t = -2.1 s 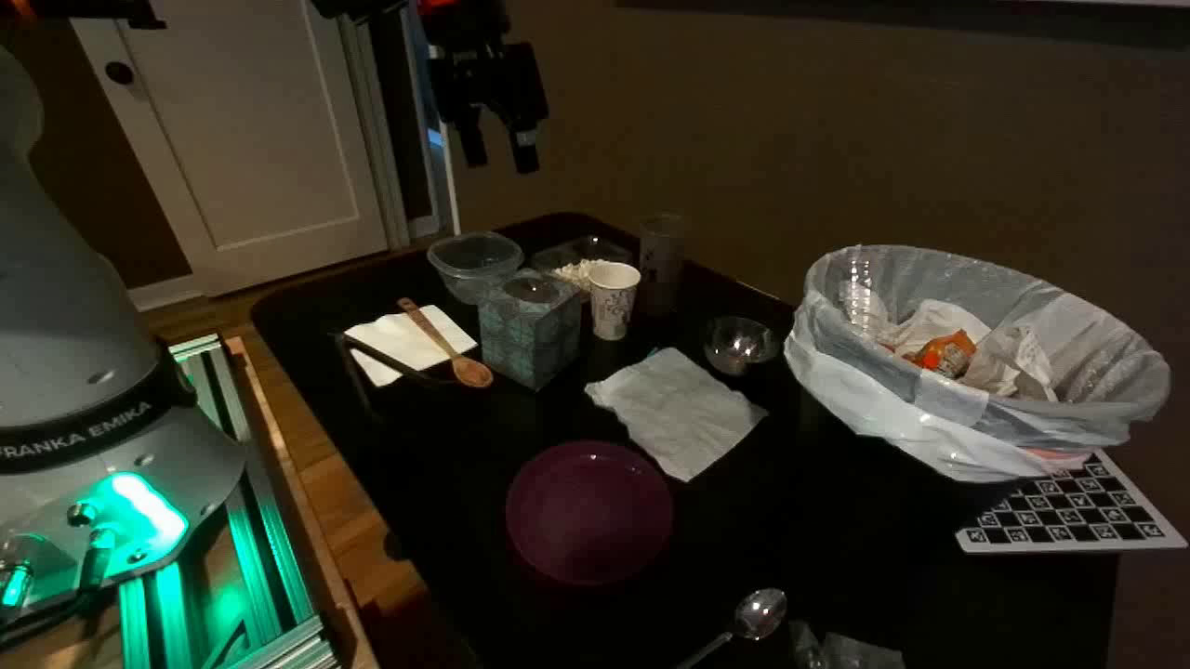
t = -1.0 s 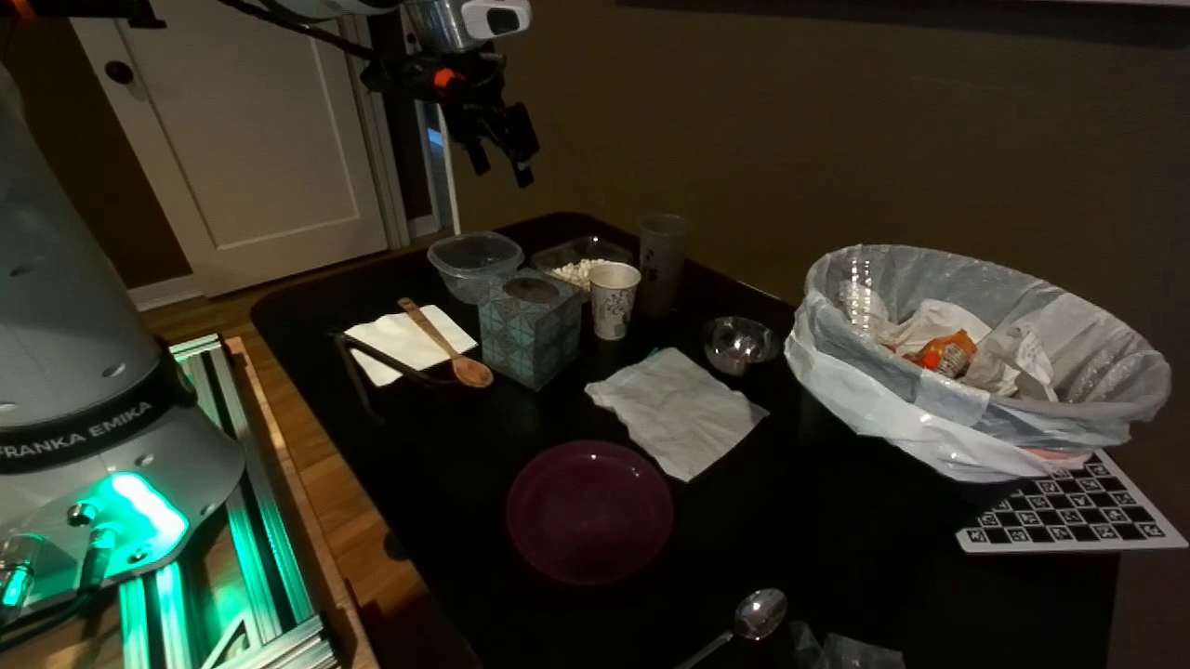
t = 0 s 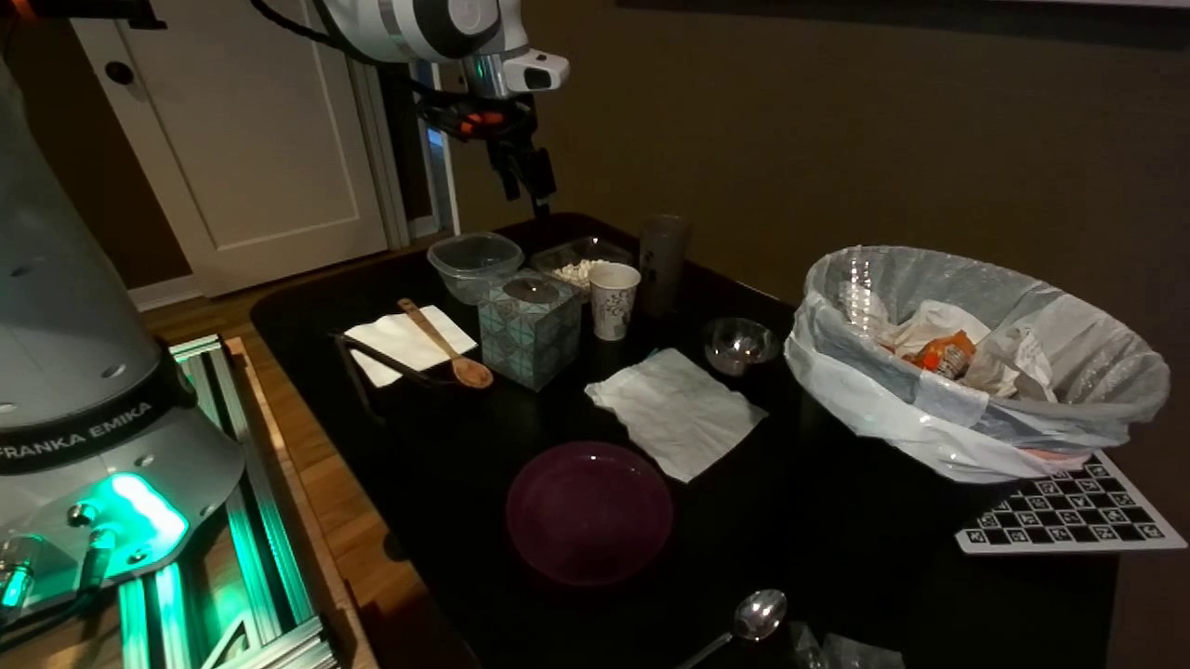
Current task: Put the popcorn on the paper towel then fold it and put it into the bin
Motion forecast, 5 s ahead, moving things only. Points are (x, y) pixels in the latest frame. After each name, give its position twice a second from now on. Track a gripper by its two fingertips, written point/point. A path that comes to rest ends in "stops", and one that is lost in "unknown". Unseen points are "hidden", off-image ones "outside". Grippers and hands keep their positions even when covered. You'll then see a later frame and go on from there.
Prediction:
white popcorn piece: (580, 275) (580, 275) (580, 275) (580, 275) hidden hidden hidden hidden hidden (585, 261) (588, 250)
gripper: (545, 217)/(517, 199) (566, 240)/(547, 221) (582, 250)/(566, 232) (585, 261)/(572, 241) (583, 271)/(576, 250) (583, 280)/(577, 259) (586, 278)/(583, 268) (588, 271)/(588, 270) (588, 270)/(588, 269) (591, 250)/(591, 249) (588, 230)/(587, 229)

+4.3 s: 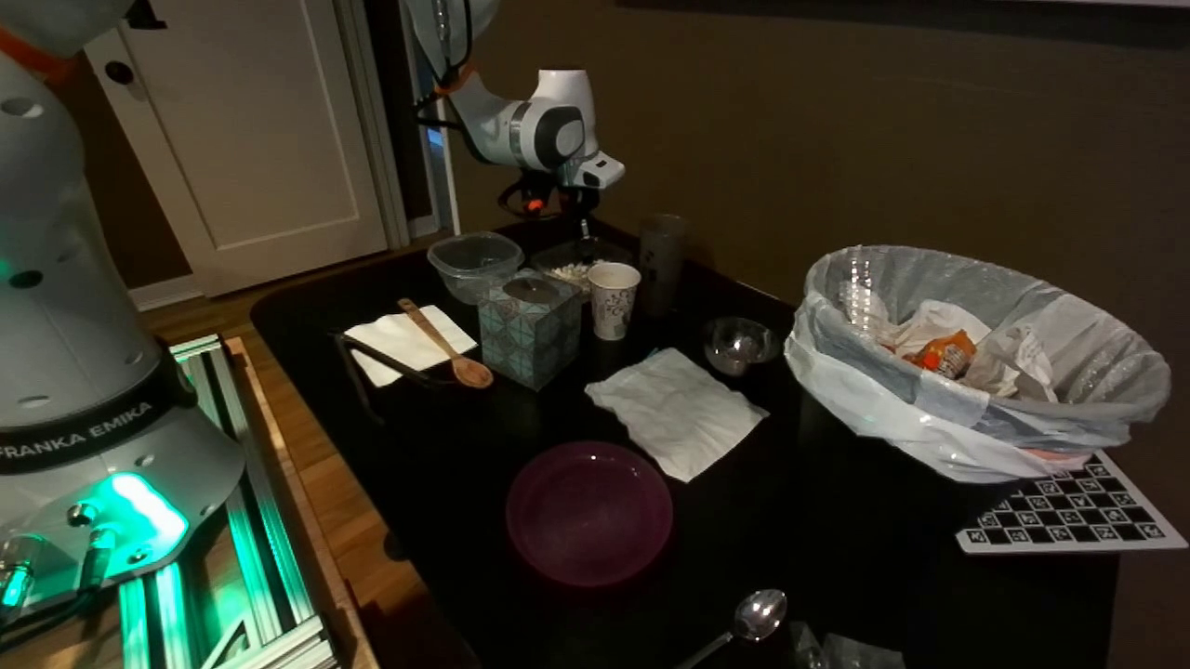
white popcorn piece: (584, 266) (587, 255) (589, 245) (593, 239) (598, 244) (618, 273) (656, 333) (670, 378) (658, 392) (673, 392) (677, 394)
gripper: (590, 261)/(589, 261) (588, 237)/(587, 237) (591, 225)/(590, 225) (601, 234)/(600, 233) (601, 232)/(600, 231) (623, 261)/(621, 261) (659, 319)/(658, 319) (674, 365)/(672, 364) (663, 380)/(661, 379) (679, 380)/(677, 378) (697, 385)/(678, 364)

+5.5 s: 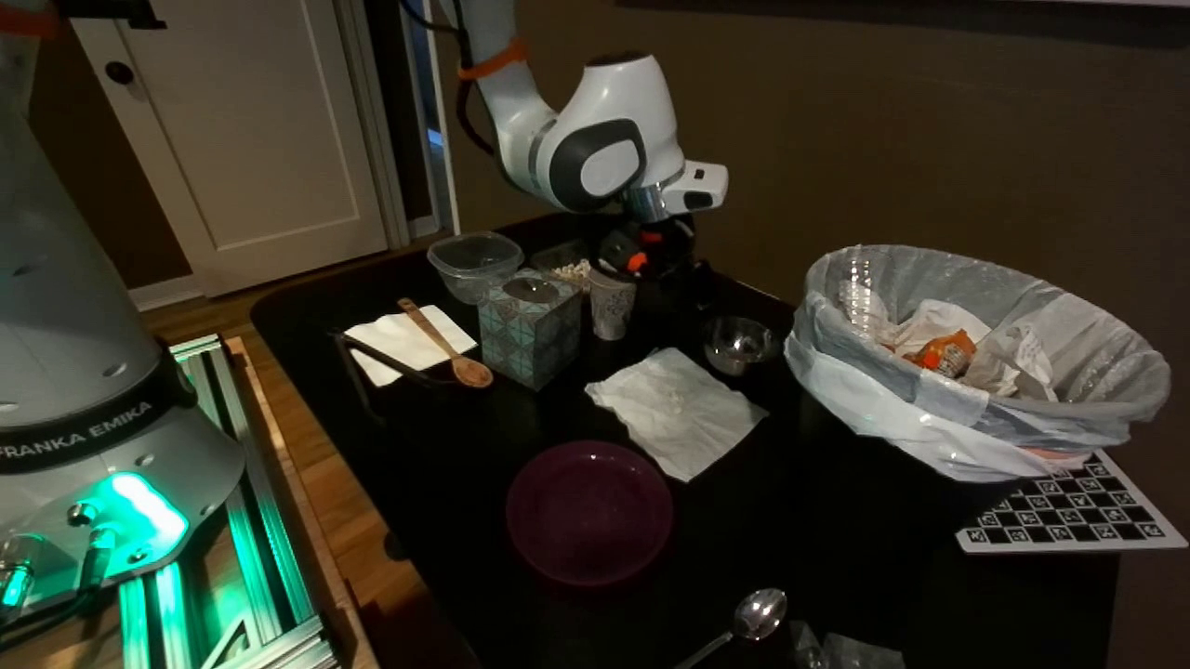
white paper towel: (675, 411) (675, 411) (675, 411) (675, 411) (675, 411) (675, 411) (675, 411) (676, 411) (677, 411) (691, 409) (704, 410)
gripper: (702, 314)/(669, 290) (690, 266)/(655, 249) (644, 300)/(612, 280) (603, 343)/(578, 313) (607, 371)/(584, 337) (601, 394)/(583, 358) (604, 400)/(587, 364) (603, 404)/(590, 375) (603, 398)/(599, 390) (625, 380)/(624, 379) (651, 361)/(650, 361)

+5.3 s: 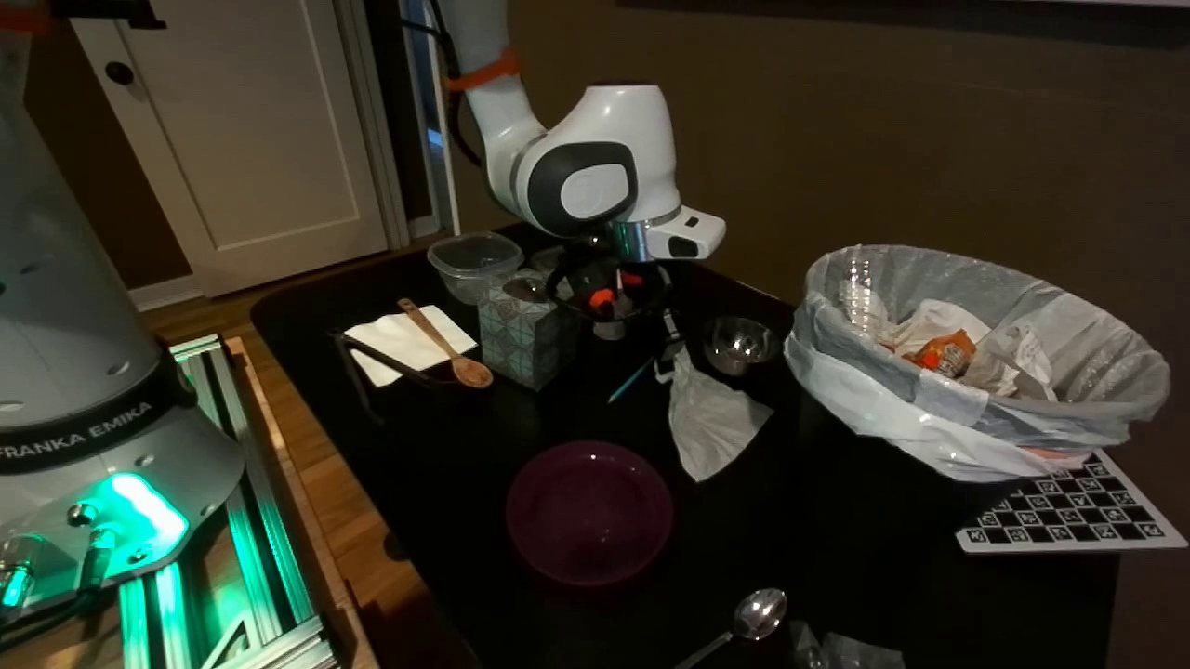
white paper towel: (710, 413) (713, 414) (717, 416) (720, 418) (724, 423) (726, 426) (732, 427) (737, 420) (732, 401) (725, 364) (732, 313)
gripper: (665, 368)/(665, 368) (673, 382)/(673, 381) (695, 398)/(694, 397) (710, 417)/(701, 406) (724, 427)/(699, 399) (719, 442)/(692, 410) (719, 440)/(699, 416) (715, 432)/(709, 424) (709, 413)/(707, 412) (701, 370)/(699, 368) (698, 317)/(696, 316)

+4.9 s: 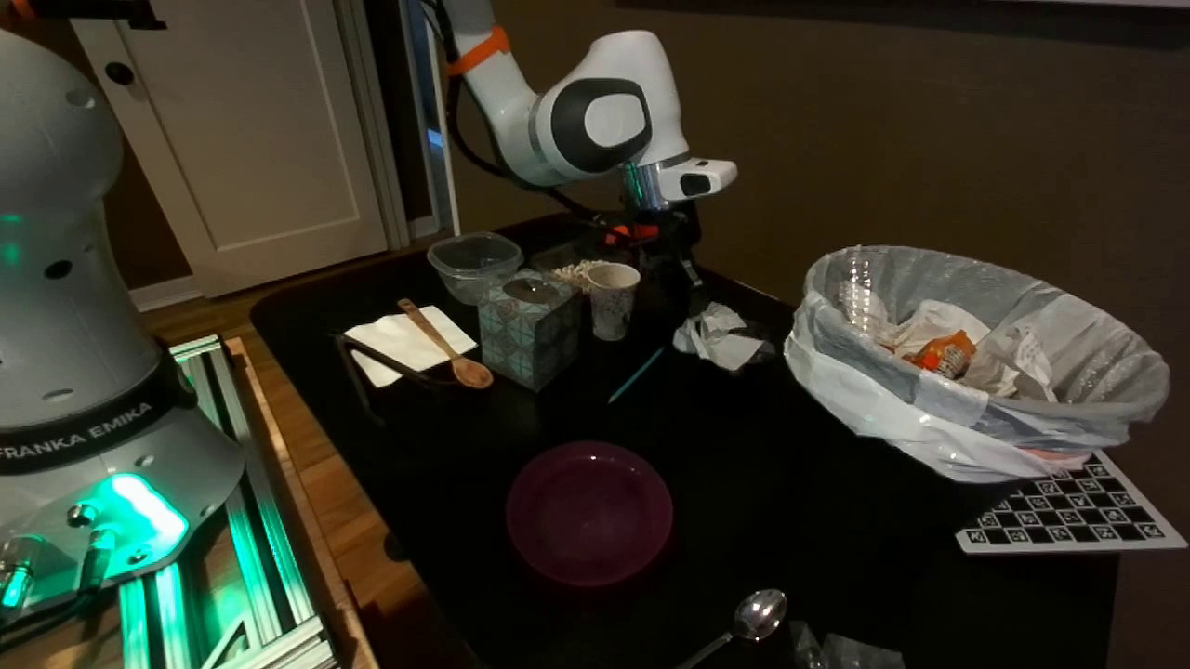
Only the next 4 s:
white paper towel: (720, 338) (765, 244) (830, 181) (925, 165) (1002, 182) (987, 242) (972, 275) (960, 300) (948, 325)
gripper: (695, 335)/(693, 334) (720, 251)/(718, 250) (801, 160)/(798, 160) (882, 163)/(879, 162) (949, 190)/(946, 189) (931, 234)/(926, 229) (978, 256)/(949, 235) (1018, 206)/(969, 181) (1080, 123)/(1014, 108)

